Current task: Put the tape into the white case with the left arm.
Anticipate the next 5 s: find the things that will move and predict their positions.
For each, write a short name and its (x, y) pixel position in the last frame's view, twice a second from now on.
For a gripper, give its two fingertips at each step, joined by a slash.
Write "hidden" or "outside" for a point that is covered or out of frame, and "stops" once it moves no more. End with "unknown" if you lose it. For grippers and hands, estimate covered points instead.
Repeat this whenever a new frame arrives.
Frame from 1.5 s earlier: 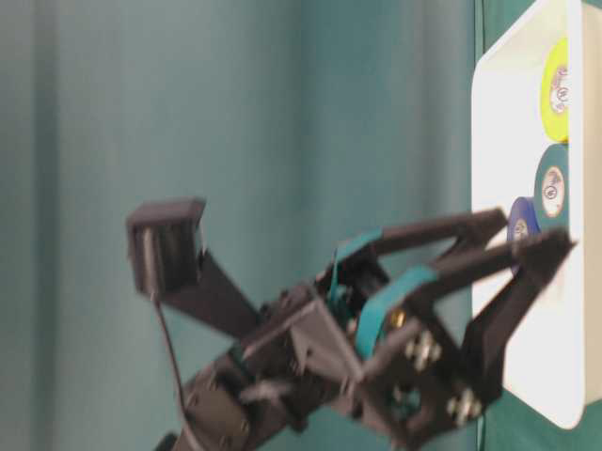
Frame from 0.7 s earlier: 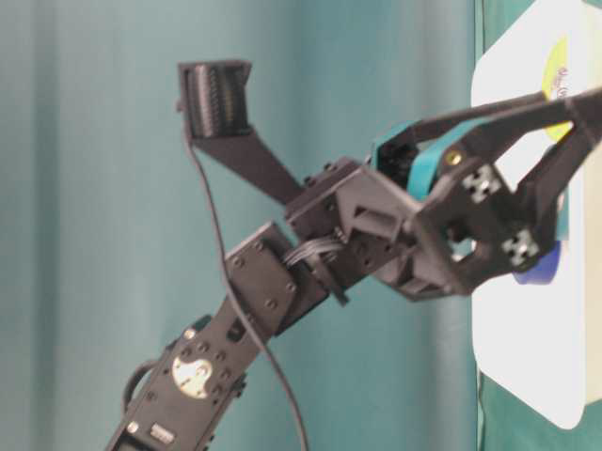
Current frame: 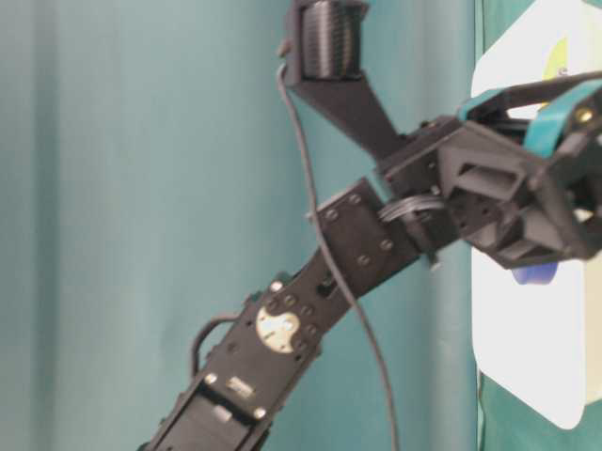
white tape roll: hidden hidden hidden (600, 150) (462, 107) (486, 208) (493, 308) (512, 318) (538, 307) (561, 306) (570, 309)
robot's left gripper: outside outside outside (597, 61)/outside (429, 92)/(444, 92) (498, 194)/(515, 199) (495, 313)/(511, 323) (501, 306)/(517, 313) (510, 302)/(526, 307) (499, 302)/(550, 319) (456, 332)/(502, 359)

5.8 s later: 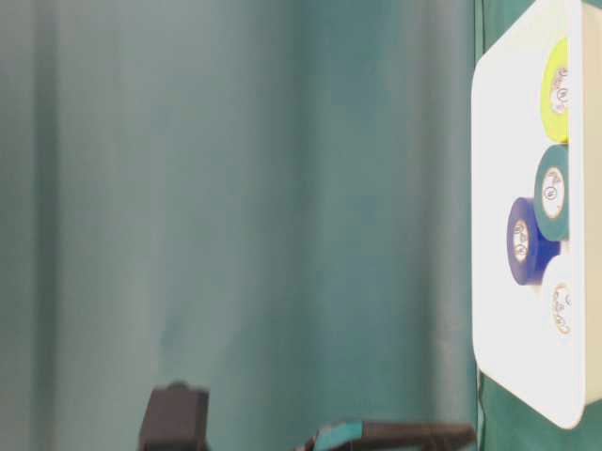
robot's left gripper: (457, 418)/outside outside outside outside outside outside outside outside outside outside outside

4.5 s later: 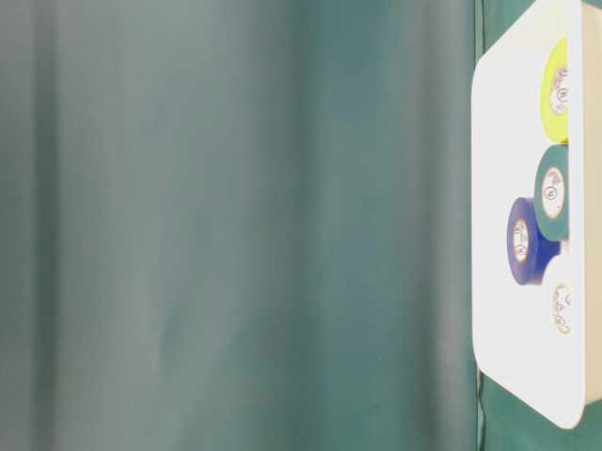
black tape roll: hidden (580, 386) (552, 327) (506, 229) (488, 169) (532, 147) stops
robot's left gripper: outside outside (499, 272)/(512, 278) (467, 204)/(478, 203) (450, 164)/(460, 160) (436, 167)/(472, 151) (440, 182)/(477, 171) (413, 245)/(446, 243) (409, 359)/(446, 384) (419, 437)/outside outside

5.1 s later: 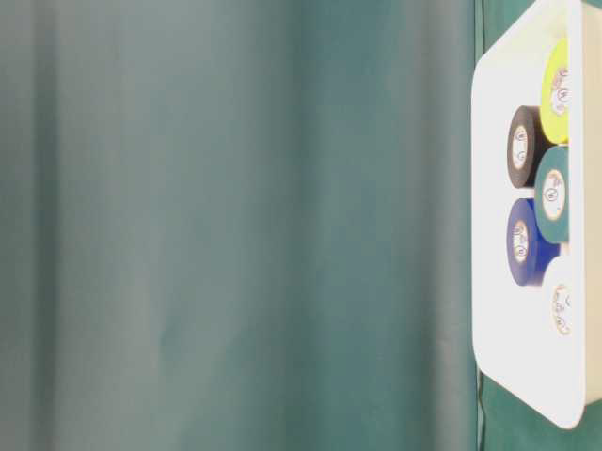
red tape roll: hidden hidden hidden hidden hidden hidden hidden hidden (590, 304) (545, 320) (503, 330)
robot's left gripper: outside outside (557, 423)/outside outside outside outside outside outside outside (571, 338)/(593, 358) (499, 324)/(512, 331)

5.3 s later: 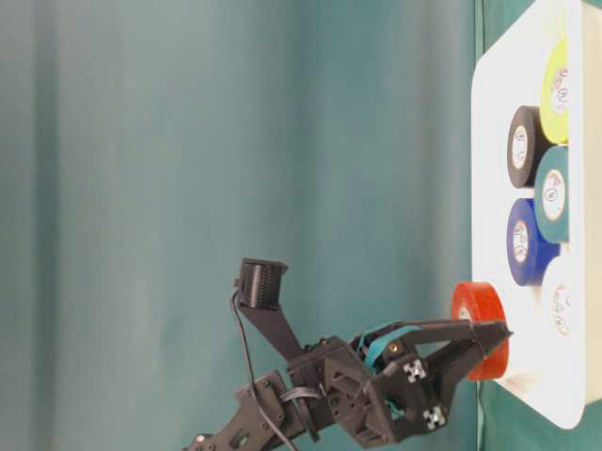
red tape roll: (481, 331) (486, 334) (498, 326) (524, 314) stops
robot's left gripper: (481, 322)/(492, 324) (486, 323)/(496, 323) (475, 322)/(507, 321) (451, 342)/(484, 349) (470, 381)/(519, 433) (477, 402)/outside outside outside outside outside outside

